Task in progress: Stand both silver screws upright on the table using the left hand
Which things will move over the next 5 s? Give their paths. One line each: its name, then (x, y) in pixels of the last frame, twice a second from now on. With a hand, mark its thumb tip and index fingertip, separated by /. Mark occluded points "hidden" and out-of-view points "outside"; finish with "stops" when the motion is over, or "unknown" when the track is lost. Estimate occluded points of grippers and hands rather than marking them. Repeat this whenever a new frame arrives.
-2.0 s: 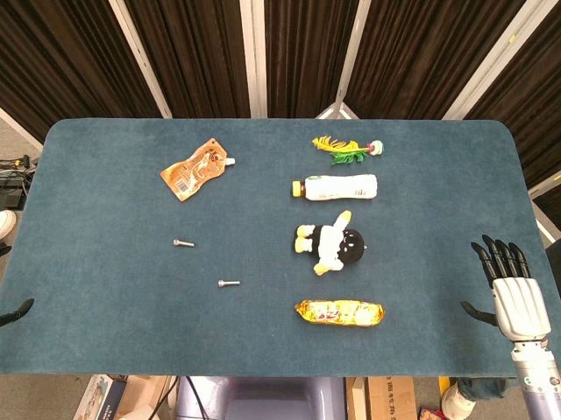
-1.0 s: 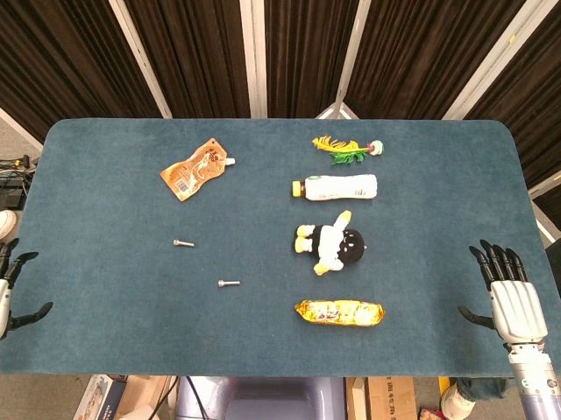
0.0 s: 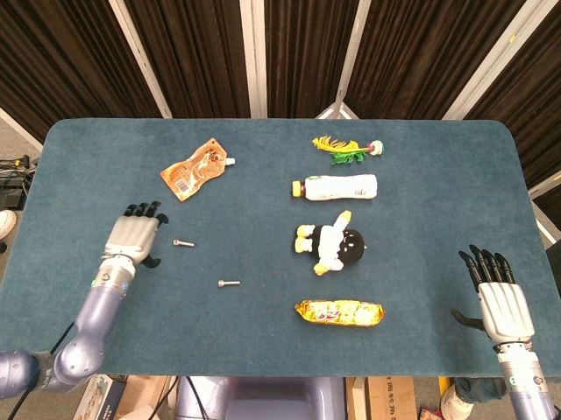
left robot hand: (160, 260)/(167, 222) (199, 278)/(208, 251) (221, 280)/(228, 255) (224, 280)/(227, 257) (227, 285)/(232, 265) (232, 285)/(236, 270) (238, 289)/(242, 275) (237, 288)/(241, 277) (234, 287)/(238, 280) stops
right robot hand: (451, 311)/(459, 252) (450, 312)/(457, 253) (450, 311)/(457, 253) (452, 311)/(462, 251) (454, 310)/(463, 250) (455, 309)/(466, 250) (456, 308)/(468, 249) stops

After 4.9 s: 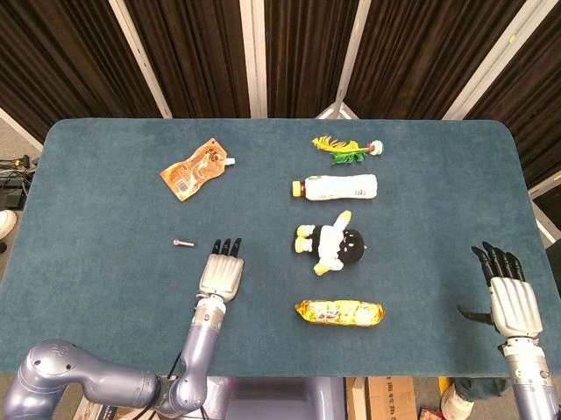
silver screw: hidden hidden (225, 279) (228, 274) (234, 274) (237, 275) (236, 277) (233, 277) (231, 279) stops
left robot hand: (233, 286)/(236, 281) (233, 285)/(236, 280) (234, 282)/(235, 276) (232, 276)/(233, 270) (237, 277)/(238, 271) (240, 278)/(241, 272) (238, 279)/(238, 273) (234, 279)/(234, 273) (231, 281)/(232, 274) (229, 281)/(235, 265) (206, 267)/(217, 243)

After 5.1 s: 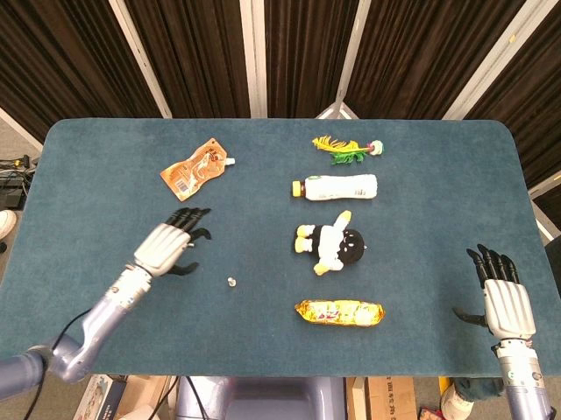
left robot hand: (198, 263)/(210, 239) (153, 242)/(158, 223) (174, 246)/(180, 229) (182, 251)/(188, 237) (188, 252)/(191, 239) (191, 250)/(194, 243) (191, 250)/(193, 245) (191, 250)/(194, 245) (191, 246)/(193, 241) stops

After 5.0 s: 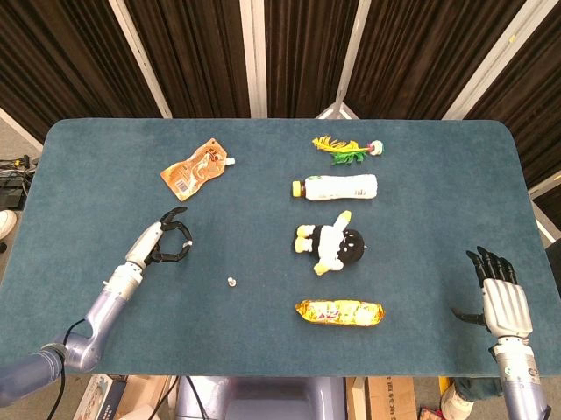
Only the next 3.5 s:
silver screw: (188, 244) (185, 247) (183, 251) (179, 253) stops
left robot hand: (188, 247)/(190, 241) (185, 249)/(186, 243) (183, 254)/(185, 248) (179, 255)/(181, 249) (177, 257)/(181, 245) (174, 259)/(176, 221) (131, 258)/(133, 216) (66, 286)/(61, 242)

